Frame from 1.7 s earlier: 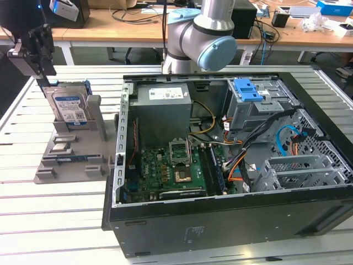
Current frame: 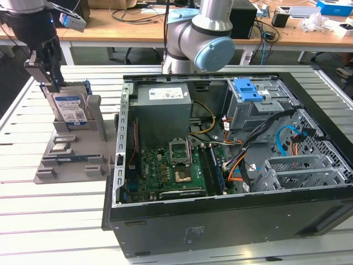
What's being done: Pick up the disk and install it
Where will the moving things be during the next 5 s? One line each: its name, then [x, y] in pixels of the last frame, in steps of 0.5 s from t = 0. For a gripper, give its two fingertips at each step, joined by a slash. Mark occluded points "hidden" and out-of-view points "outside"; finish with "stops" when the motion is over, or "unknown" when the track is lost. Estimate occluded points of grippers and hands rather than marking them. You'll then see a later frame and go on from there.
gripper: [60, 83]/[55, 92] [61, 86]/[57, 96] [63, 91]/[59, 101] [64, 92]/[60, 102] [66, 93]/[62, 102] stops

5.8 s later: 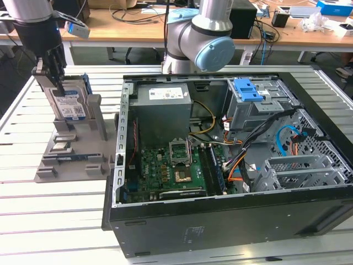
hard disk in blue caddy: [70, 101] [68, 97] [64, 88] [60, 77] [58, 72] [56, 65] [54, 58] [51, 50] [48, 42] [45, 34] [44, 31]
gripper: [63, 89]/[61, 96] [62, 86]/[59, 92] [59, 78]/[56, 85] [54, 64]/[50, 70] [51, 57]/[48, 64] [49, 52]/[45, 58] [45, 43]/[42, 49] [42, 35]/[38, 41] [39, 25]/[34, 31] [35, 15]/[30, 21] [33, 11]/[28, 16]

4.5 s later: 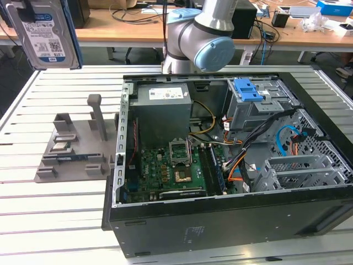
hard disk in blue caddy: [45, 34] [44, 31] [44, 29] [47, 29] [52, 29] [57, 29] [66, 29] [75, 29] [84, 29] [95, 29] [108, 30]
gripper: [35, 15]/[30, 21] [33, 11]/[28, 16] [33, 11]/[28, 16] [39, 11]/[34, 16] [45, 11]/[41, 16] [50, 11]/[46, 16] [56, 11]/[52, 16] [66, 11]/[62, 17] [76, 11]/[73, 17] [88, 11]/[86, 17] [103, 12]/[101, 17]

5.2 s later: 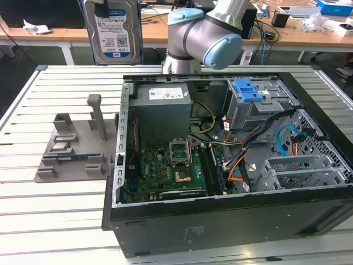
hard disk in blue caddy: [114, 30] [125, 30] [137, 30] [147, 30] [156, 30] [166, 30] [174, 31] [183, 31] [191, 31] [197, 31] [203, 31]
gripper: [108, 12]/[106, 17] [117, 12]/[116, 18] [129, 13]/[129, 18] [141, 13]/[140, 19] [150, 14]/[150, 19] [159, 14]/[160, 19] [167, 14]/[168, 20] [175, 15]/[177, 20] [185, 15]/[187, 20] [192, 15]/[194, 21] [197, 16]/[199, 21]

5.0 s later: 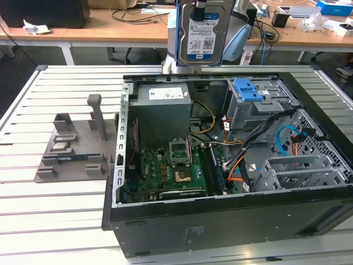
hard disk in blue caddy: [203, 31] [207, 31] [210, 32] [210, 33] [212, 35] [213, 38] [213, 39] [214, 41] [215, 43] [216, 44] [217, 46]
gripper: [197, 16]/[199, 21] [201, 16]/[203, 21] [204, 16]/[206, 21] [204, 17]/[206, 22] [205, 19]/[208, 25] [206, 22]/[209, 27] [207, 24]/[210, 29] [207, 25]/[210, 31] [208, 27]/[211, 33] [209, 29]/[212, 35] [210, 31]/[213, 38]

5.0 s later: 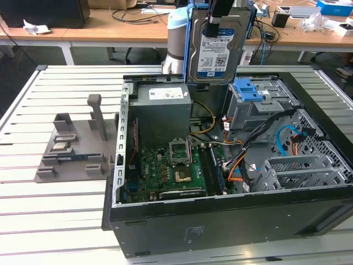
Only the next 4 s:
hard disk in blue caddy: [217, 46] [218, 50] [219, 52] [220, 54] [221, 56] [222, 59] [223, 61] [224, 63] [225, 66]
gripper: [210, 31]/[213, 38] [211, 34]/[214, 41] [212, 36]/[215, 43] [212, 39]/[216, 46] [213, 41]/[217, 48] [214, 43]/[218, 51] [215, 45]/[219, 53] [216, 48]/[220, 56] [217, 51]/[221, 59]

